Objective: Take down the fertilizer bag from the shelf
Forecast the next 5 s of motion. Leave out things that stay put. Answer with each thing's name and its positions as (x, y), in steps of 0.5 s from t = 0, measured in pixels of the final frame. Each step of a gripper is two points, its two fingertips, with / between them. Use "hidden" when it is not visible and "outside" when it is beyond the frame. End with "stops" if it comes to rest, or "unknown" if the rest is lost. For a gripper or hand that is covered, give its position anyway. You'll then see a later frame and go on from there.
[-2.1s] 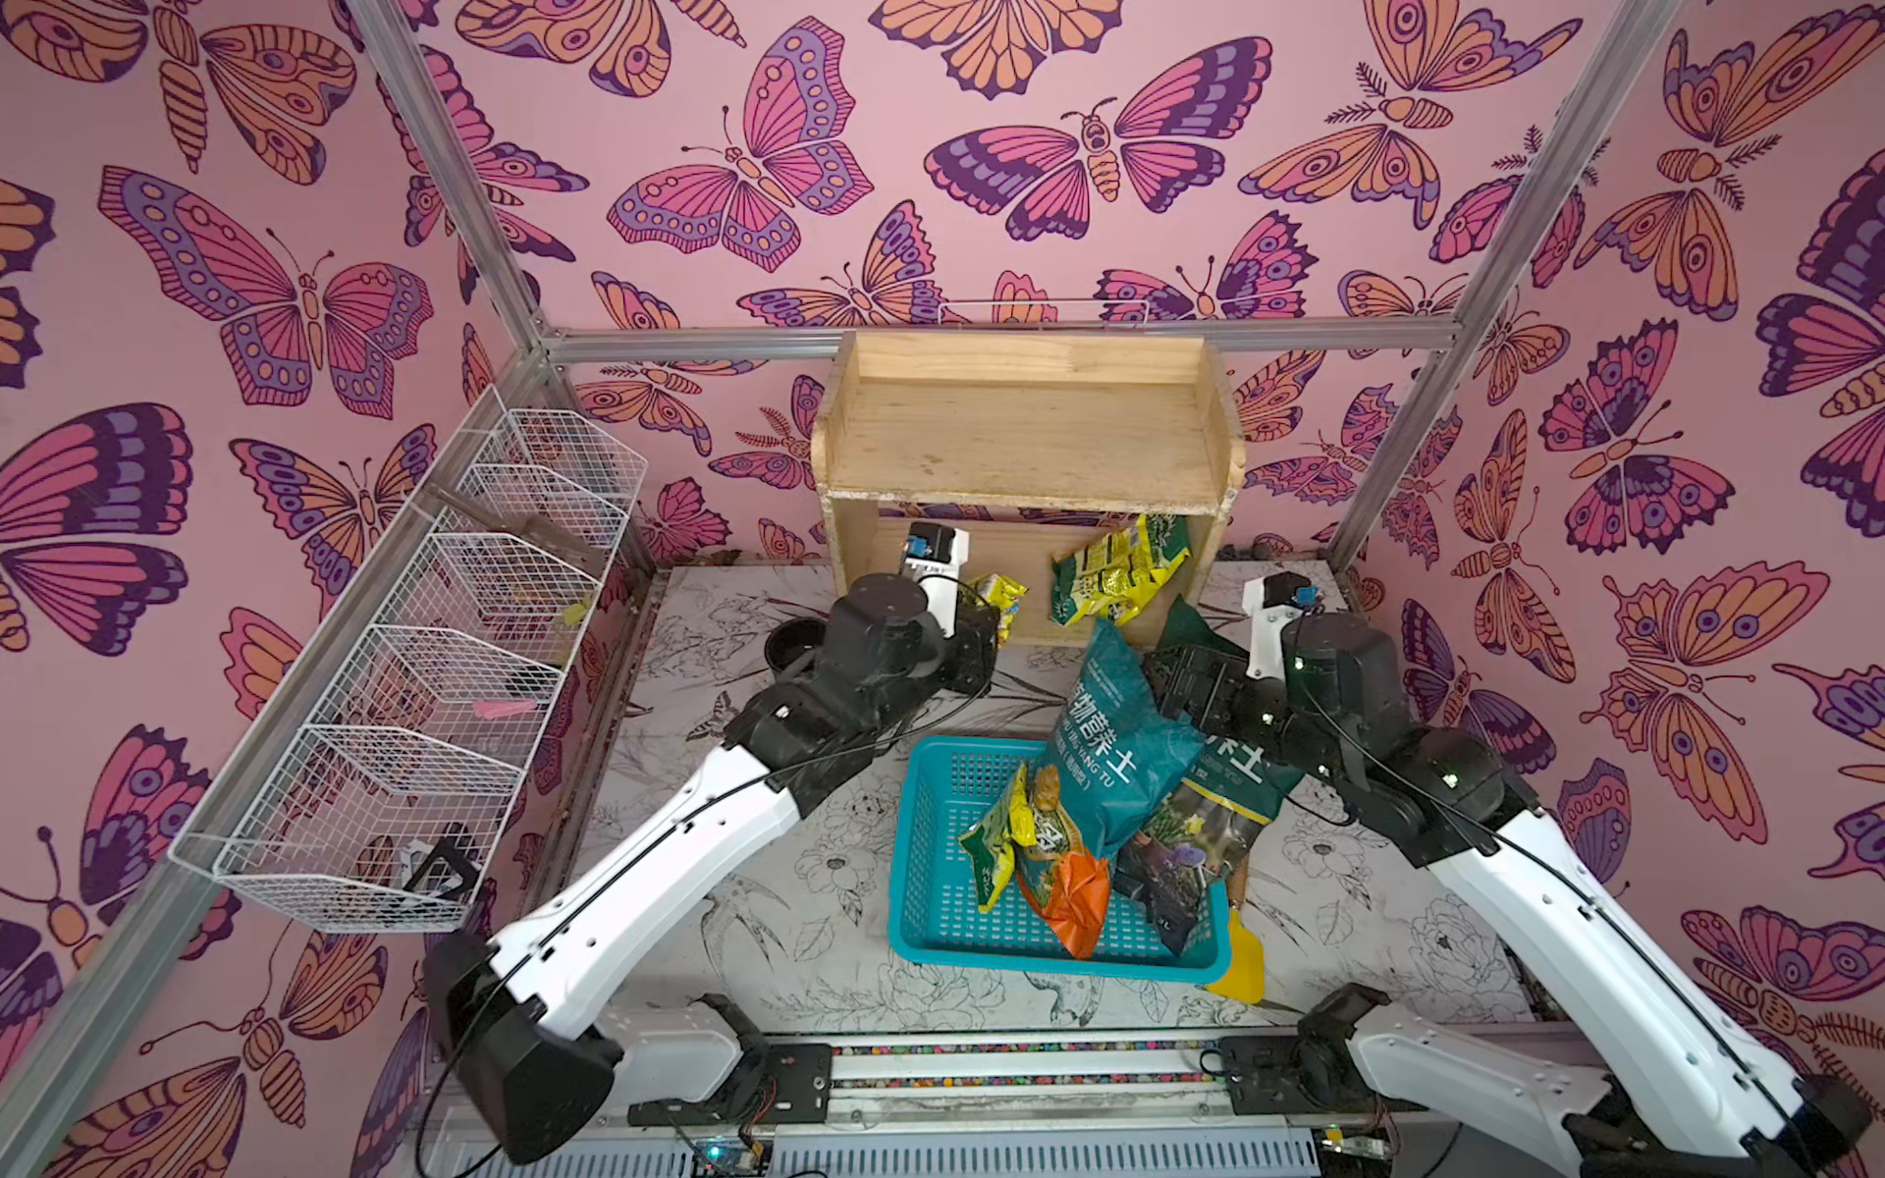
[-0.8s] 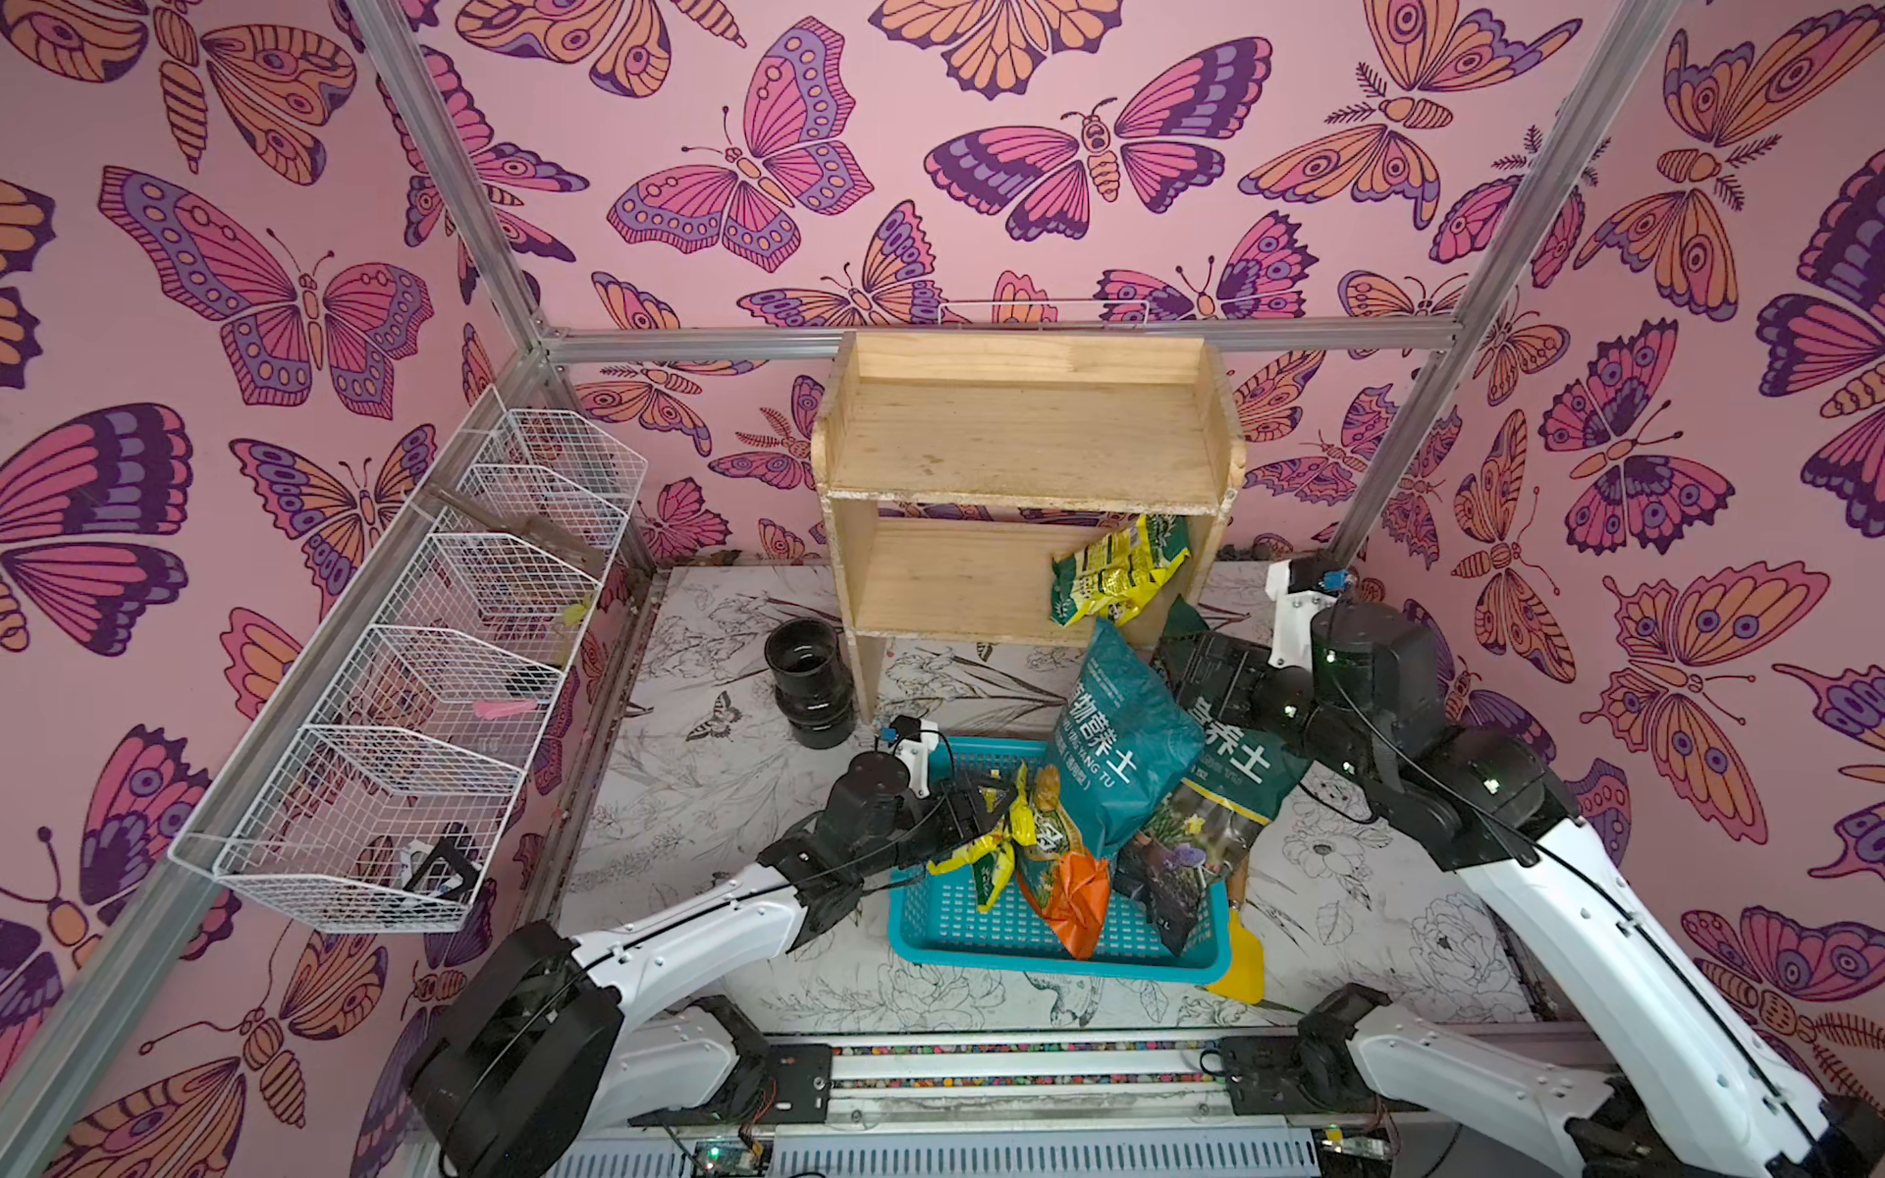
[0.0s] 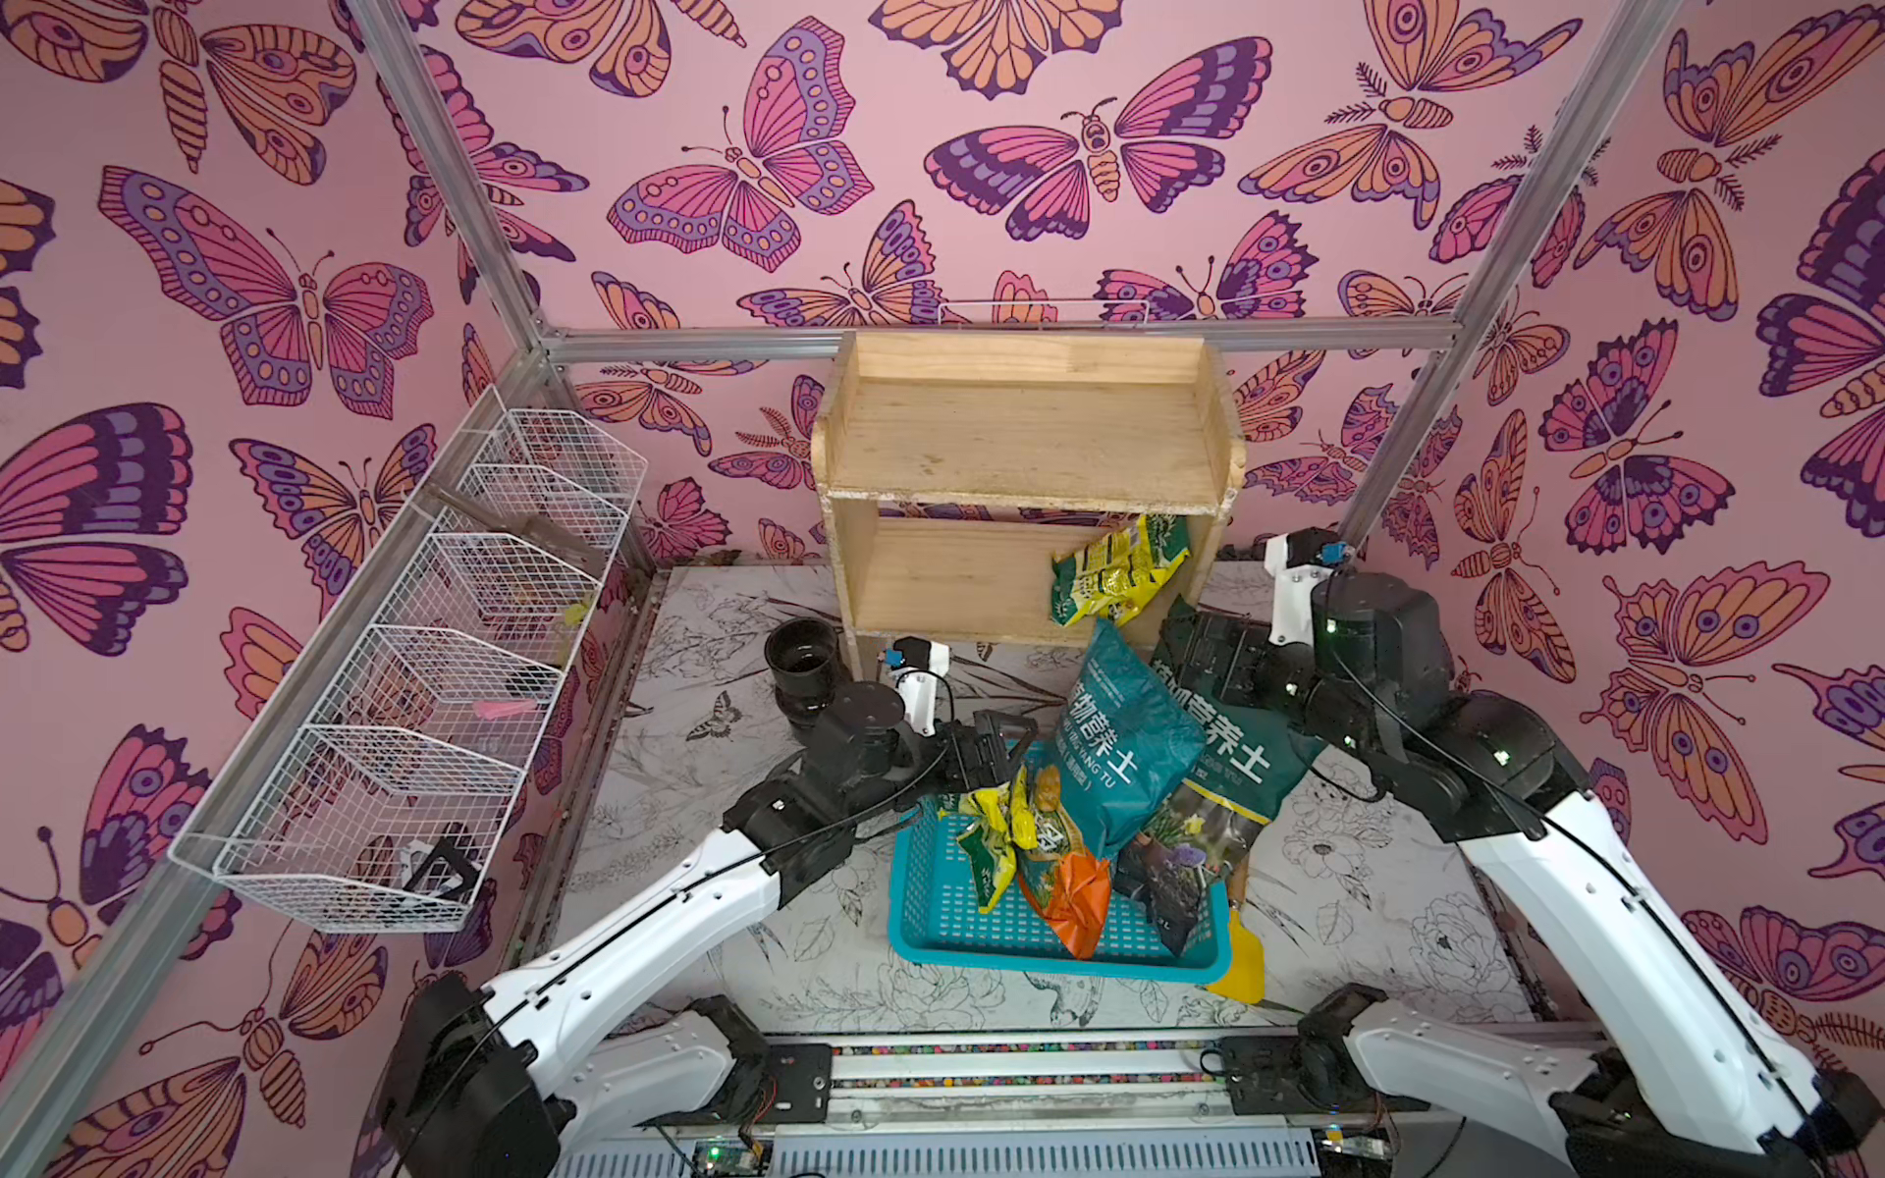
small yellow-green fertilizer bag: (1102, 577) (1102, 577) (1102, 577) (1102, 577) (1102, 577) (1102, 577) (1092, 586) (1075, 601) (1060, 624) (1054, 624) (1022, 714)
robot's left gripper: (978, 734)/(1035, 727) (970, 746)/(1028, 741) (1016, 645)/(1061, 659) (1047, 590)/(1096, 616) (1057, 591)/(1098, 615) (1083, 597)/(1086, 599) (1068, 616)/(1074, 619) (1034, 641)/(1041, 643) (1021, 670)/(1028, 672) (1010, 669)/(1021, 674) (826, 664)/(903, 656)
robot's right gripper: (1164, 627)/(1244, 641) (1162, 630)/(1242, 643) (1165, 640)/(1246, 654) (1177, 644)/(1258, 660) (1169, 646)/(1249, 661) (1161, 648)/(1241, 663) (1156, 651)/(1234, 666) (1112, 650)/(1177, 662) (1058, 624)/(1115, 642) (1050, 632)/(1056, 634) (1019, 714)/(1030, 714)

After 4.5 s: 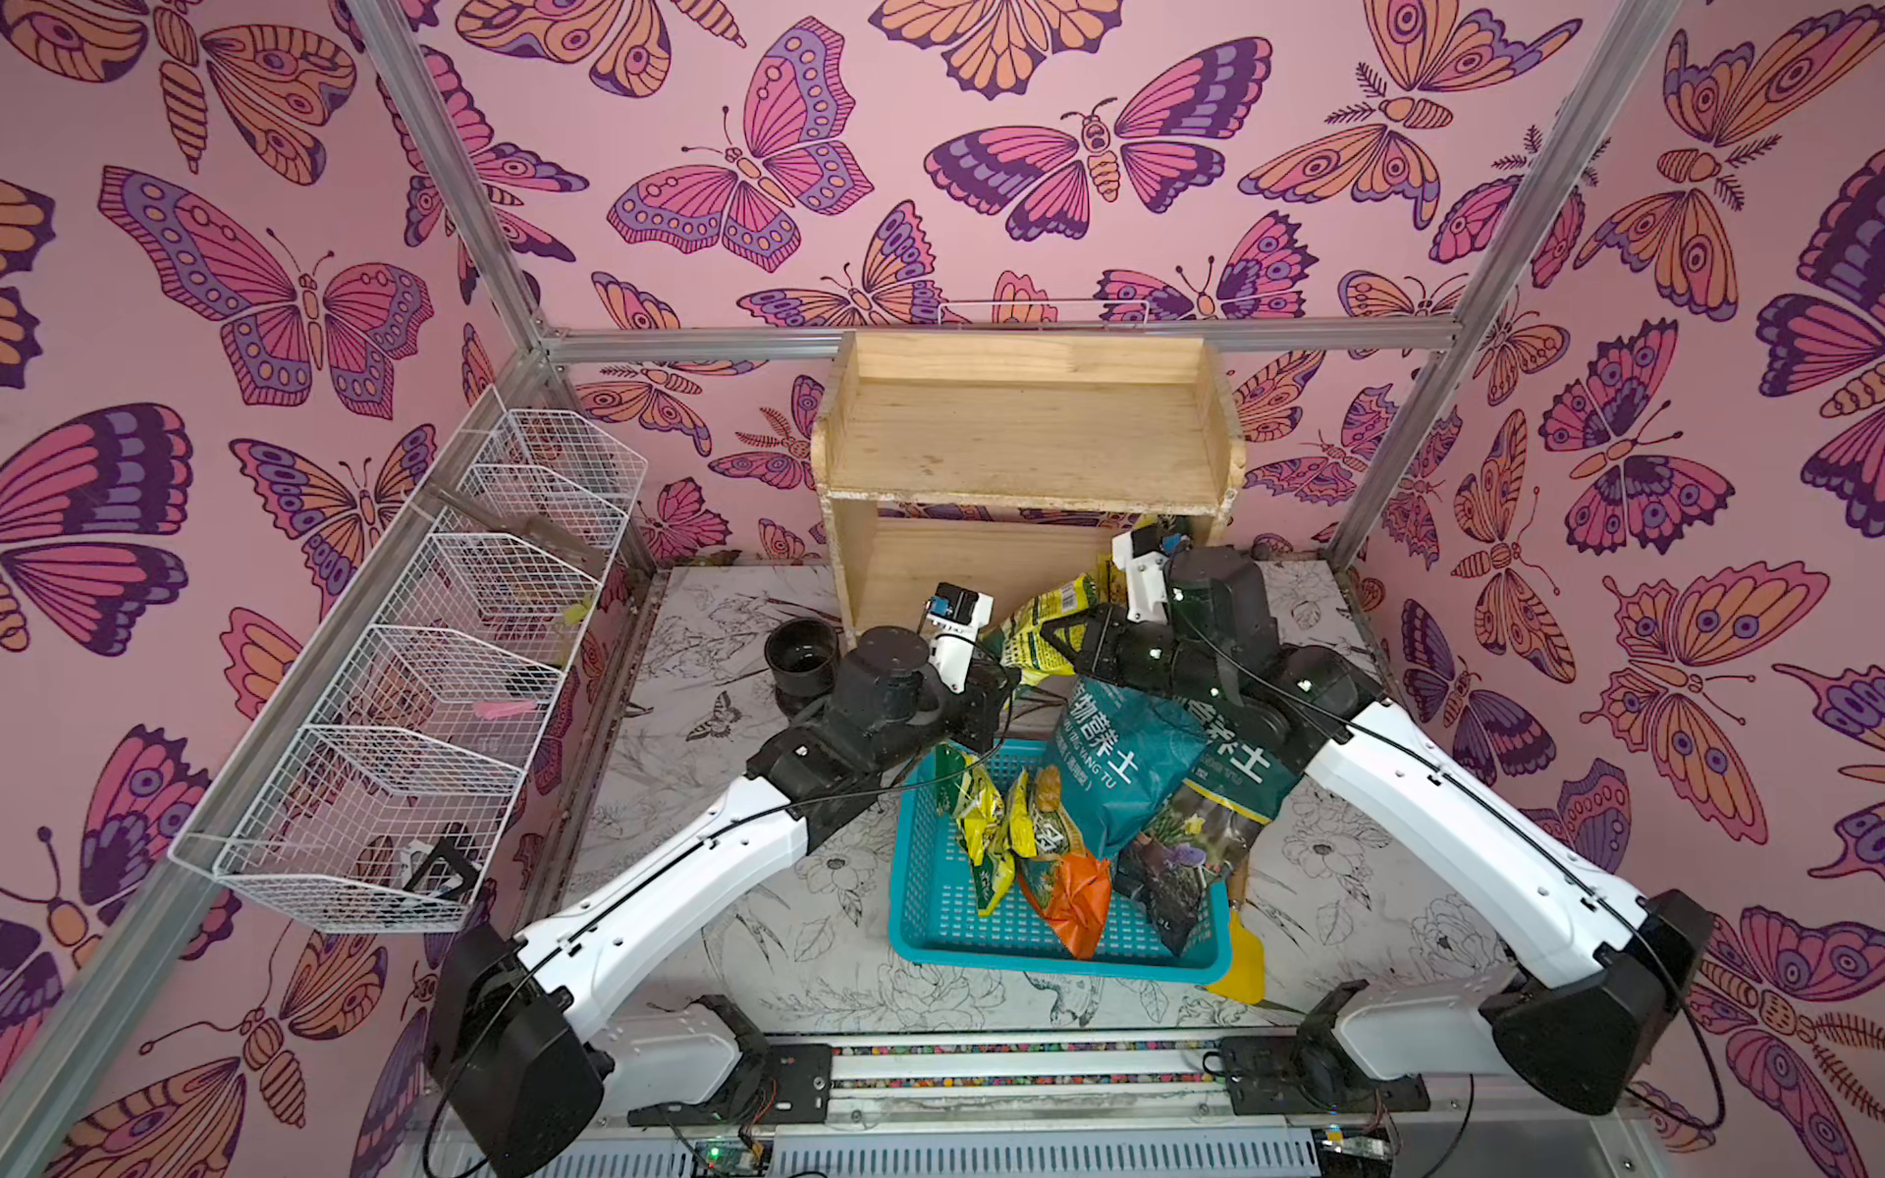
small yellow-green fertilizer bag: (1054, 624) (1022, 714) (989, 803) (971, 861) (977, 870) stops
robot's left gripper: (1010, 669)/(1021, 674) (825, 664)/(902, 656) (758, 708)/(822, 665) (760, 706)/(824, 664) (871, 649)/(934, 643) (1055, 645)/(1111, 681) (1113, 599)/(1160, 630) (1142, 580)/(1173, 597) (1159, 576)/(1161, 577) (1135, 599)/(1139, 601) (1103, 619)/(1106, 621)
robot's right gripper: (1050, 632)/(1056, 634) (1019, 715)/(1030, 715) (960, 818)/(972, 814) (940, 822)/(988, 800) (1050, 665)/(1134, 661) (1201, 652)/(1268, 681) (1203, 655)/(1258, 683) (1216, 627)/(1266, 653) (1212, 627)/(1262, 653) (1211, 627)/(1259, 651) (1130, 617)/(1178, 640)

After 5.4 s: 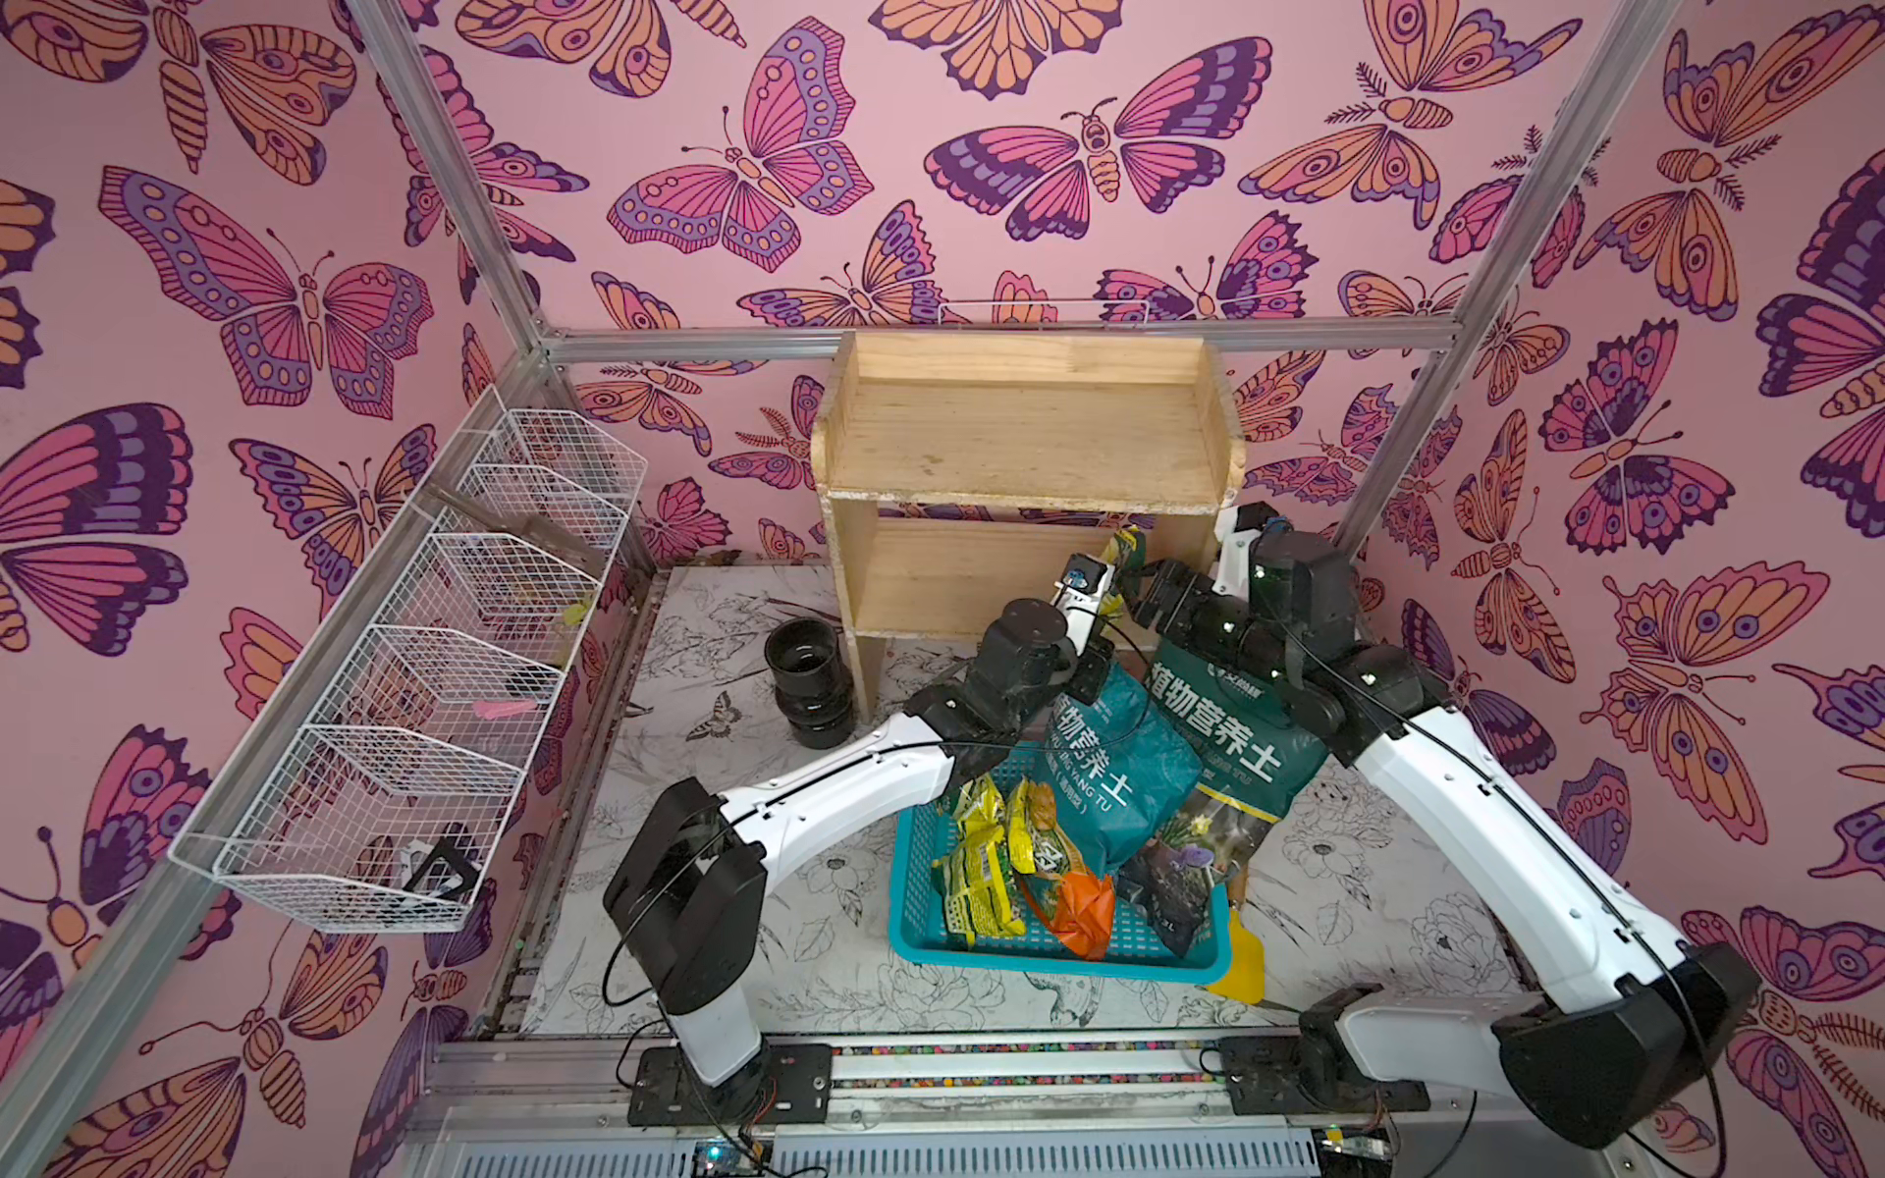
small yellow-green fertilizer bag: (1110, 574) (1101, 576) (1094, 573) (1090, 562) (1086, 552) (1057, 601) (1013, 691) (969, 780) (955, 798) (964, 803) (942, 842)
robot's left gripper: (1103, 618)/(1106, 621) (1102, 618)/(1106, 620) (1053, 597)/(1128, 634) (973, 604)/(1057, 633) (936, 618)/(1021, 641) (910, 633)/(994, 652) (793, 666)/(880, 658) (764, 685)/(852, 672) (759, 688)/(847, 675) stops
robot's right gripper: (1119, 577)/(1165, 604) (1102, 559)/(1133, 578) (1115, 579)/(1121, 583) (1090, 571)/(1096, 573) (1095, 559)/(1102, 560) (1128, 531)/(1134, 531) (1011, 760)/(1019, 758) (966, 782)/(974, 779) (957, 779)/(965, 776) (975, 784)/(983, 783) (938, 798)/(998, 791)

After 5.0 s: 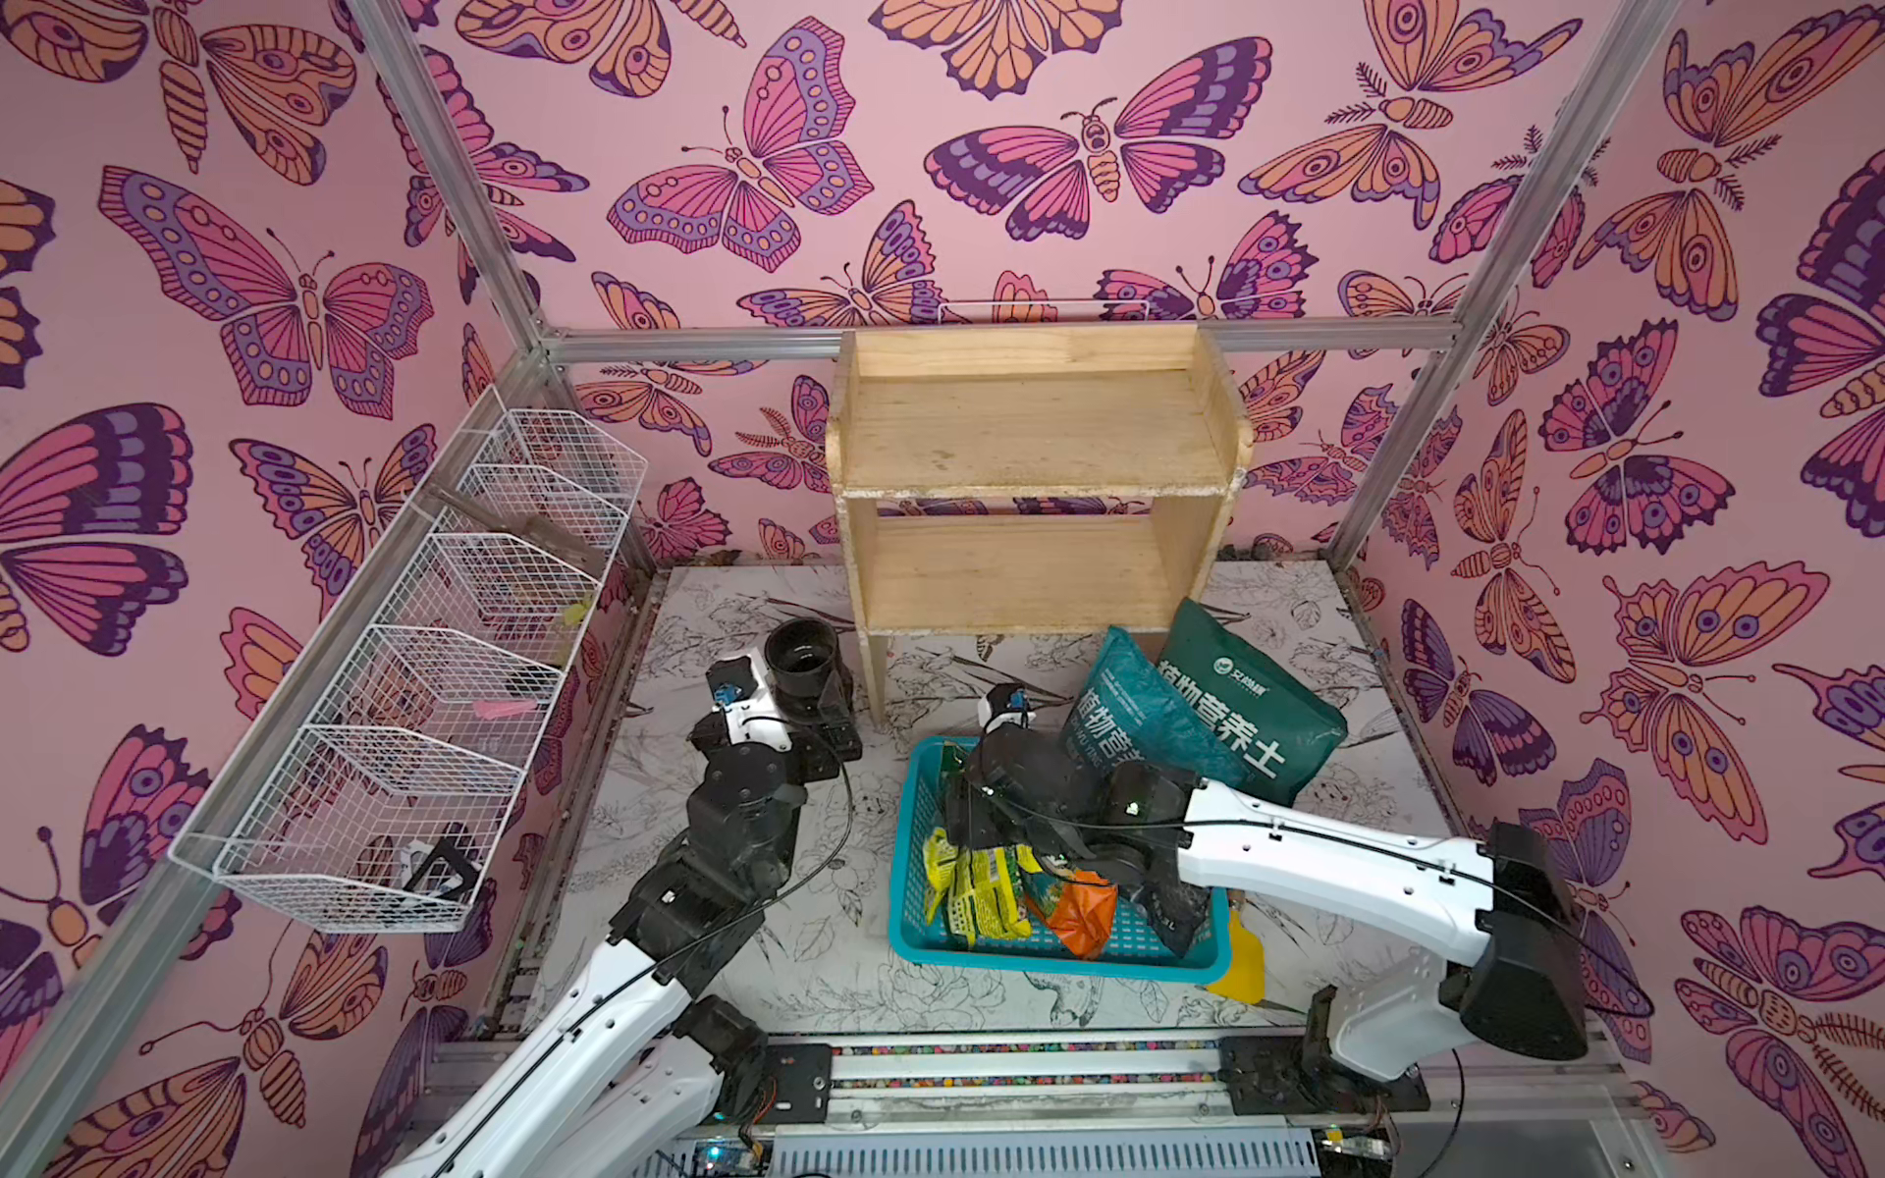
robot's left gripper: (745, 691)/(834, 675) (708, 696)/(797, 674) (637, 711)/(721, 679) (652, 740)/(728, 716) (688, 735)/(763, 722) (698, 757)/(770, 739) (702, 737)/(773, 720) stops
robot's right gripper: (938, 798)/(998, 791) (1059, 679)/(1149, 670) (1317, 612)/(1414, 639) (1283, 720)/(1360, 738) (1257, 718)/(1334, 730) stops

